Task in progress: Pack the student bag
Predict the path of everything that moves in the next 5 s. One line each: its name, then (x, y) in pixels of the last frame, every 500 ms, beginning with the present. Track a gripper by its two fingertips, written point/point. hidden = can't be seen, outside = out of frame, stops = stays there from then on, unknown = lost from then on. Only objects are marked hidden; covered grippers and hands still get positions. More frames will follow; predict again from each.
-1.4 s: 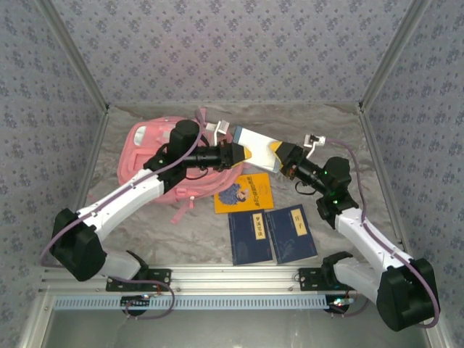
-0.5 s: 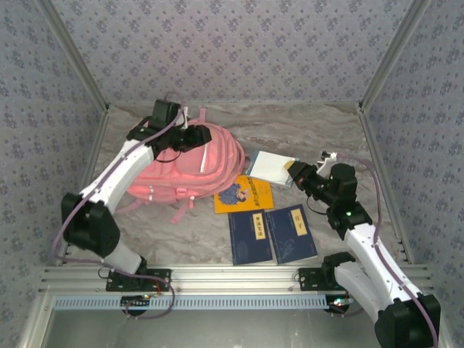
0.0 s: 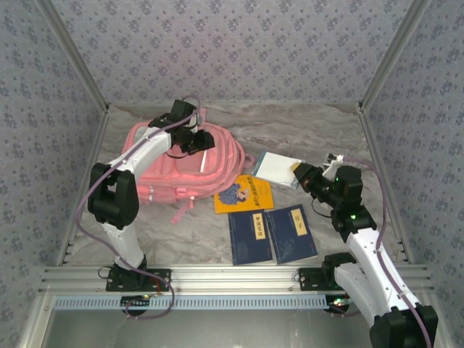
pink backpack: (180, 160) (187, 160) (194, 160) (201, 159) (198, 165) (196, 164) (194, 160) (193, 157) (193, 152) (188, 151) (180, 154)
white book with grey border: (278, 170) (275, 171) (272, 172) (268, 173) (226, 174) hidden hidden hidden hidden hidden hidden
yellow book: (243, 193) (244, 195) (245, 196) (246, 198) (249, 200) stops
dark blue book: (250, 237) (251, 239) (251, 240) (252, 242) (253, 245) stops
robot's left gripper: (204, 149)/(212, 146) (210, 150)/(214, 148) (211, 145)/(211, 145) (205, 132)/(205, 132) (207, 140)/(207, 140) (195, 135)/(195, 135) (196, 130)/(196, 130) (191, 125)/(191, 125) (173, 113)/(173, 113) (181, 117)/(181, 117) (169, 117)/(177, 115)
robot's right gripper: (293, 167)/(294, 169) (291, 172)/(292, 173) (292, 176)/(293, 177) (282, 167)/(284, 169) (229, 166)/(231, 167) (203, 169)/(205, 169) (190, 167)/(192, 168) (170, 161)/(187, 167) (210, 139)/(230, 144) (246, 165)/(268, 167) (246, 206)/(268, 200)

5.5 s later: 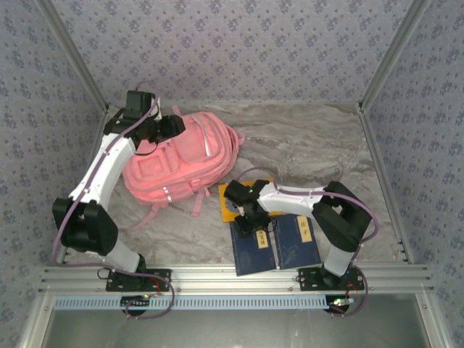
yellow book: (250, 200) (255, 175) stops
dark blue book: (254, 246) (261, 218) (261, 218) (261, 218) (255, 222) (255, 222) (256, 221) (251, 205) (244, 185) (239, 173) (228, 155)
robot's left gripper: (171, 132)/(182, 127) (191, 151)/(202, 147) (228, 195)/(238, 193) (233, 208)/(241, 205) (233, 209)/(241, 206) (233, 208)/(241, 206) (233, 208)/(241, 206) (219, 177)/(231, 175) (224, 178)/(235, 174) (233, 167)/(236, 165) (232, 162)/(232, 161)
robot's right gripper: (245, 234)/(256, 229) (252, 207)/(265, 204) (265, 203)/(280, 204) (265, 203)/(277, 204) (255, 205)/(265, 207) (258, 204)/(263, 206) (262, 206)/(262, 206) (260, 184)/(261, 184) (253, 168)/(253, 168) (256, 157)/(257, 158) (261, 152)/(278, 161)

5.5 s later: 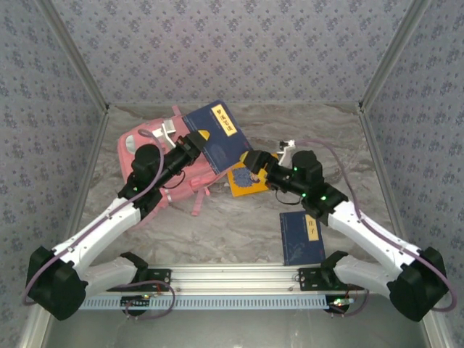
pink backpack: (178, 157) (178, 157) (178, 157) (178, 157) (178, 157) (178, 157) (178, 157) (178, 157) (185, 157) (192, 157) (196, 158)
yellow book: (256, 175) (256, 175) (256, 175) (256, 175) (256, 175) (256, 175) (256, 175) (256, 175) (260, 182) (264, 189) (267, 194)
dark blue book: (218, 137) (216, 134) (214, 130) (227, 137) (250, 150) (270, 160) (270, 168) (270, 168) (256, 167) (242, 165) (230, 164)
robot's left gripper: (207, 134)/(207, 133) (202, 127)/(202, 126) (201, 130)/(201, 129) (201, 133)/(201, 132) (187, 144)/(197, 136) (197, 135)/(205, 130) (206, 135)/(210, 133) (208, 137)/(208, 137) (201, 126)/(201, 126) (198, 123)/(198, 123) (196, 126)/(196, 126)
robot's right gripper: (242, 157)/(253, 169) (224, 142)/(227, 152) (223, 129)/(224, 135) (223, 133)/(224, 134) (257, 142)/(258, 143) (276, 160)/(278, 161) (276, 167)/(278, 168) (276, 168)/(278, 169) (284, 167)/(286, 168) (270, 151)/(272, 152) (225, 170)/(227, 170)

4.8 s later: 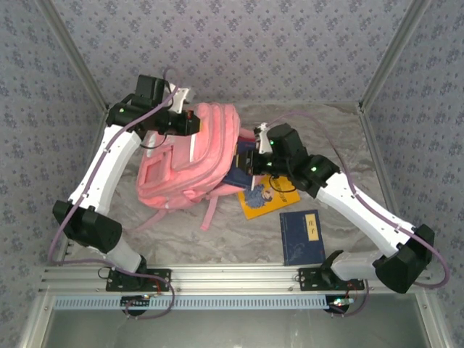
pink backpack: (196, 157) (196, 159) (197, 161) (210, 167) (205, 163) (199, 154) (187, 151) (183, 168) (184, 169) (178, 165) (172, 162)
yellow book: (267, 194) (267, 194) (267, 194) (267, 194) (267, 194) (267, 194) (267, 194) (267, 194) (267, 194) (255, 196) (241, 198)
dark blue book: (233, 164) (224, 165) (215, 166) hidden hidden hidden hidden hidden hidden hidden hidden
robot's left gripper: (201, 126)/(201, 126) (192, 131)/(192, 131) (200, 129)/(200, 129) (203, 129)/(203, 129) (201, 125)/(201, 125) (186, 117)/(186, 117) (169, 117)/(169, 117) (177, 132)/(185, 130) (214, 180)/(223, 180) (217, 202)/(226, 202) (196, 190)/(207, 188)
robot's right gripper: (238, 161)/(240, 161) (209, 174)/(211, 173) (216, 166)/(217, 167) (204, 161)/(205, 161) (180, 158)/(191, 163) (206, 152)/(224, 158) (257, 138)/(274, 147) (281, 169)/(301, 179) (280, 179)/(300, 189) (269, 182)/(288, 190) (246, 200)/(266, 204)

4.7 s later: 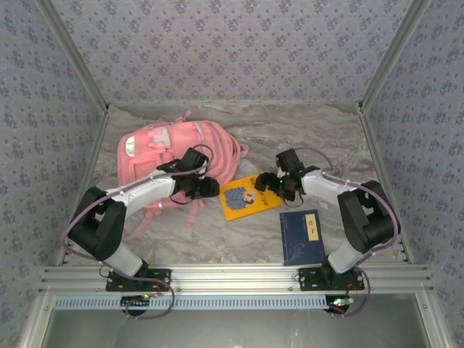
yellow book: (250, 196) (236, 199) (236, 199) (234, 199) (235, 199) (237, 201) (241, 196) (239, 194) (238, 194) (238, 185) (213, 144)
robot's left gripper: (206, 193)/(216, 192) (200, 200)/(211, 199) (204, 206)/(215, 205) (205, 203)/(215, 202) (206, 203)/(216, 203) (209, 206)/(221, 208) (228, 204)/(239, 217) (235, 204)/(242, 222) (238, 204)/(238, 206) (231, 193)/(233, 196) (203, 150)/(206, 150)
robot's right gripper: (259, 187)/(278, 194) (248, 204)/(268, 208) (256, 187)/(271, 192) (251, 190)/(262, 193) (254, 189)/(260, 191) (263, 193)/(263, 193) (265, 191)/(266, 192) (263, 192)/(263, 192) (261, 191)/(262, 191) (280, 166)/(293, 177) (266, 166)/(277, 175)

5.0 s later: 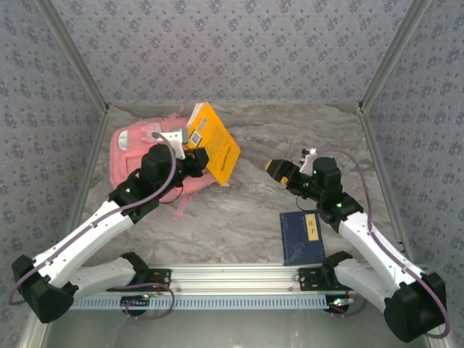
yellow book: (213, 144) (217, 139) (210, 146) (205, 153) (206, 156) (228, 155) (267, 170) (269, 186) (264, 188) (264, 192) (263, 193)
robot's left gripper: (203, 151)/(206, 150) (208, 146)/(208, 144) (196, 148)/(196, 146) (194, 161)/(194, 159) (194, 167)/(193, 164) (192, 180)/(198, 169) (187, 146)/(207, 139) (199, 130)/(210, 125) (193, 136)/(205, 133) (185, 136)/(197, 132) (194, 138)/(203, 135)
robot's right gripper: (267, 166)/(277, 175) (232, 156)/(235, 170) (226, 147)/(228, 155) (221, 155)/(224, 159) (224, 150)/(227, 154) (249, 144)/(250, 146) (283, 164)/(285, 166) (282, 178)/(285, 179) (276, 175)/(278, 176) (276, 182)/(279, 183) (276, 184)/(279, 185)

